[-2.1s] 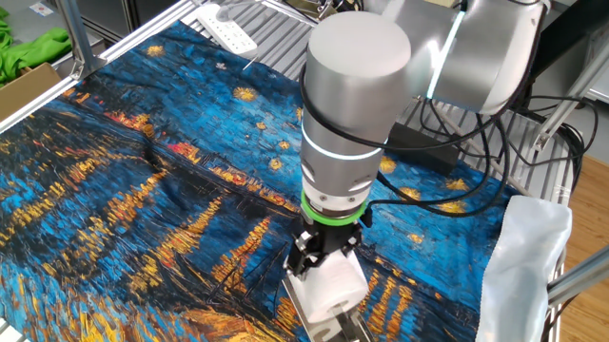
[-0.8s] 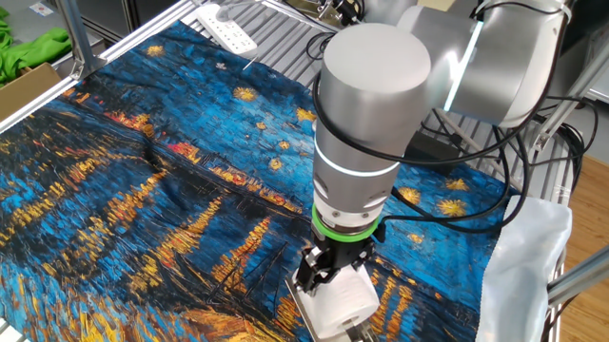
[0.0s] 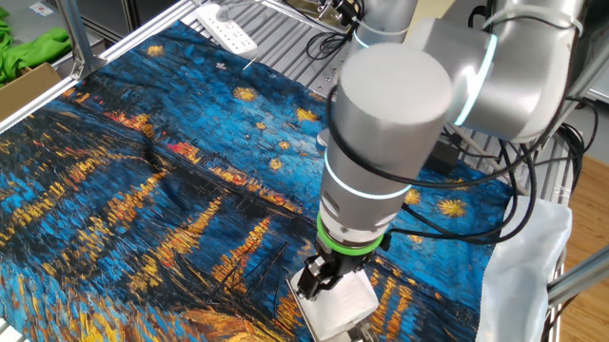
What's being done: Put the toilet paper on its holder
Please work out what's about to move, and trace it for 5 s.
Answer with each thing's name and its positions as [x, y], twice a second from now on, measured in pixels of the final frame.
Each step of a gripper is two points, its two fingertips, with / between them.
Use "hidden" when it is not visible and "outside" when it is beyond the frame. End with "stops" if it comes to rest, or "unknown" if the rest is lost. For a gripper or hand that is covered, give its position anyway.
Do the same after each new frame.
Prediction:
white toilet paper roll: [336, 299] [337, 295] [338, 297] [340, 299] [346, 304] [349, 307] [346, 305] stops
gripper: [314, 294]/[352, 270] [316, 289]/[353, 263] [314, 292]/[353, 269] [323, 296]/[363, 275] [329, 301]/[368, 279] [330, 301]/[369, 282] [326, 300]/[374, 277] [323, 304]/[371, 277] [321, 303]/[365, 268] [327, 295]/[355, 246] [339, 273]/[339, 219]

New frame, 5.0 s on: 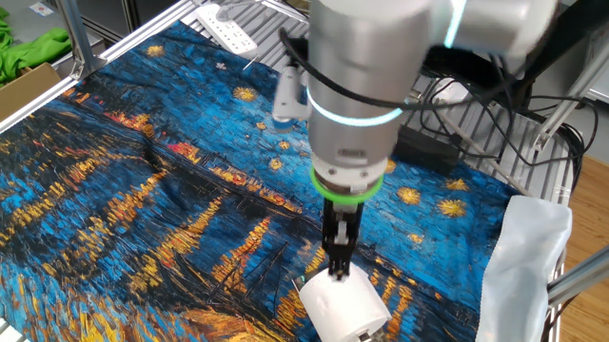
gripper: [339, 273]/[339, 219] [340, 246]/[318, 209] [341, 231]/[306, 204] [332, 226]/[292, 205] [315, 228]/[274, 210] [312, 229]/[274, 215] [299, 226]/[287, 222] [292, 225]/[292, 225] [293, 223]/[293, 223] [285, 219]/[285, 219] [266, 197]/[266, 197]

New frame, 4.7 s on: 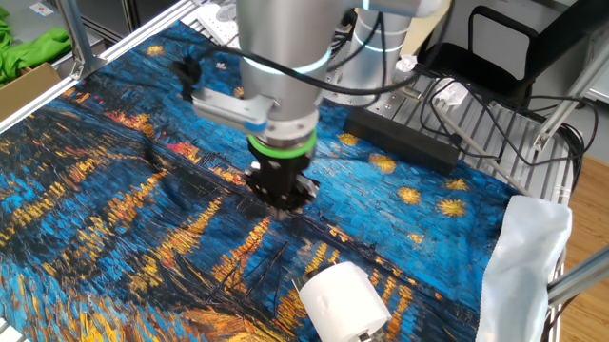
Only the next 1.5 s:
gripper: [279, 213]/[279, 213] [261, 191]/[261, 191] [254, 176]/[254, 176] [252, 173]/[252, 173]

